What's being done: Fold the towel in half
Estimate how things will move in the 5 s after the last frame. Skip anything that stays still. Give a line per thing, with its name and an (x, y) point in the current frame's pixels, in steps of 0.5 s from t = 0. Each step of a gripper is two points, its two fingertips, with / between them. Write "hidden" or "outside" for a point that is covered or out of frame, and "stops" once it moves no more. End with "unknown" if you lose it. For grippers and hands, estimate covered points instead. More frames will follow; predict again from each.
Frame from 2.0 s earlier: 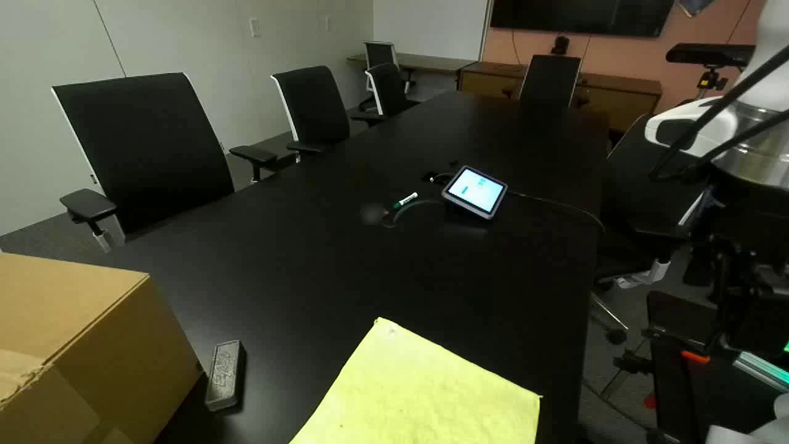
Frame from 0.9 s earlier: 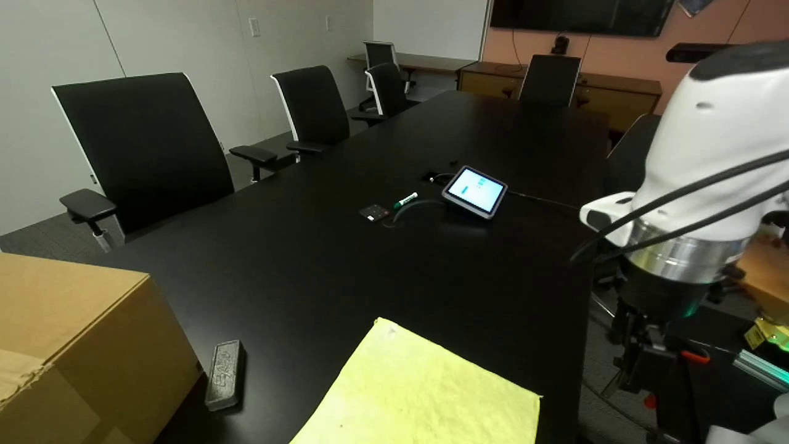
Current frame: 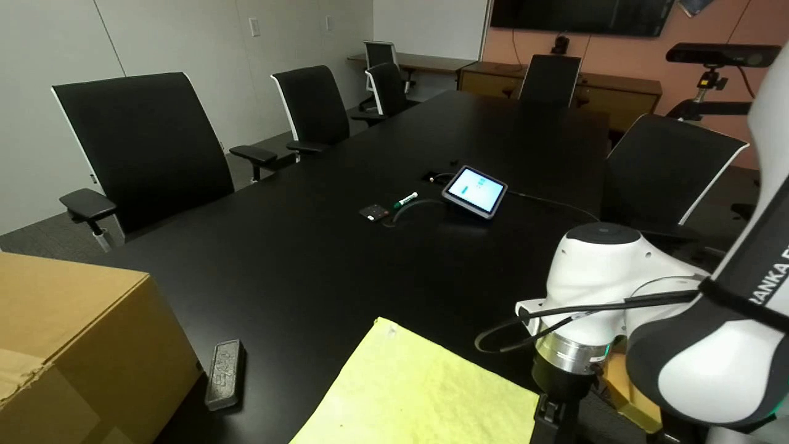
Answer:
yellow towel: (417, 402) (417, 402) (417, 402) (417, 402) (417, 402) (417, 402) (416, 402) (412, 399) (409, 397) (400, 395) (389, 395)
gripper: (547, 413)/outside (539, 415)/outside (537, 381)/(523, 417) (530, 383)/(517, 419) (524, 398)/(511, 434) (522, 400)/(509, 434) (513, 414)/(508, 428) (514, 411)/(514, 415) (502, 399)/(501, 401) (460, 368)/(459, 370) (426, 351)/(425, 352)

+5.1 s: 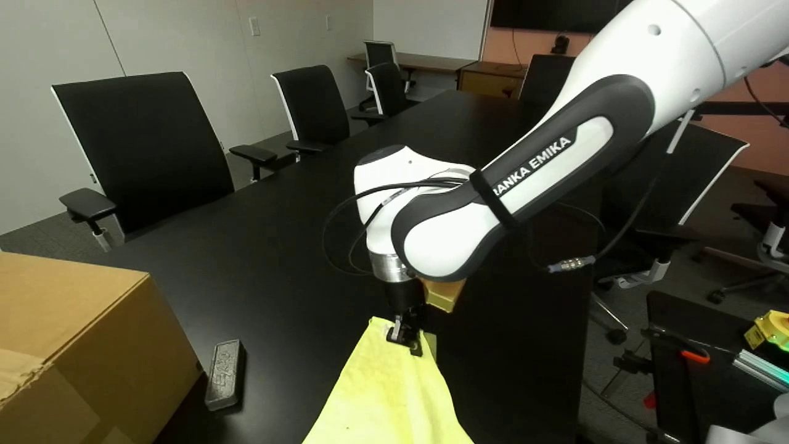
gripper: (419, 350)/(418, 352) (397, 348)/(396, 349) (390, 343)/(377, 351) (398, 343)/(361, 363) (429, 397)/outside (442, 415)/outside (434, 433)/outside outside (434, 440)/outside (430, 428)/outside (430, 430)/outside

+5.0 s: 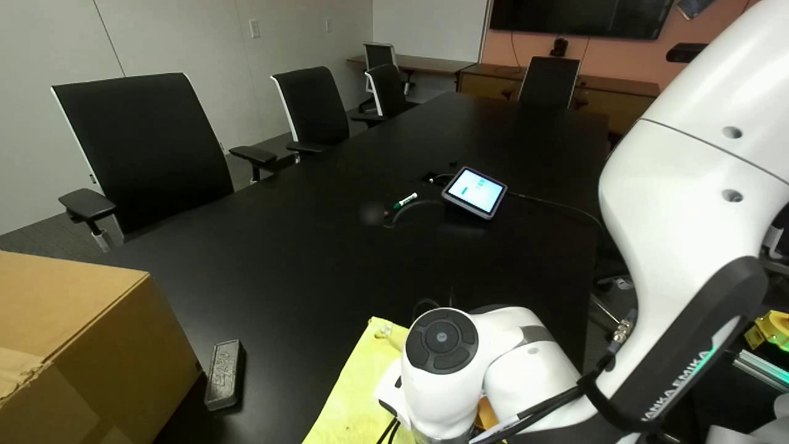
gripper: (430, 430)/outside outside outside (424, 422)/(427, 429) (373, 388)/(376, 395) (349, 413)/(353, 419) (315, 386)/(328, 409) (328, 339)/(344, 385) (379, 313)/(384, 356) (418, 298)/(417, 341) (464, 290)/(456, 334)

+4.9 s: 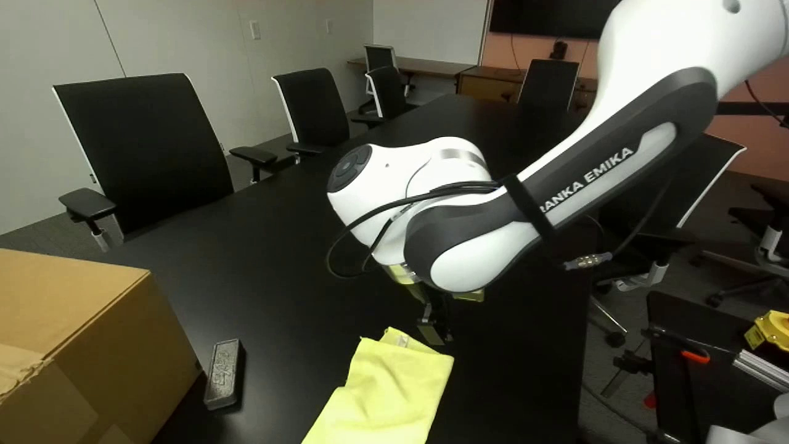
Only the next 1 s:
gripper: (457, 290)/(451, 334) (501, 291)/(490, 336) (556, 299)/(543, 346)

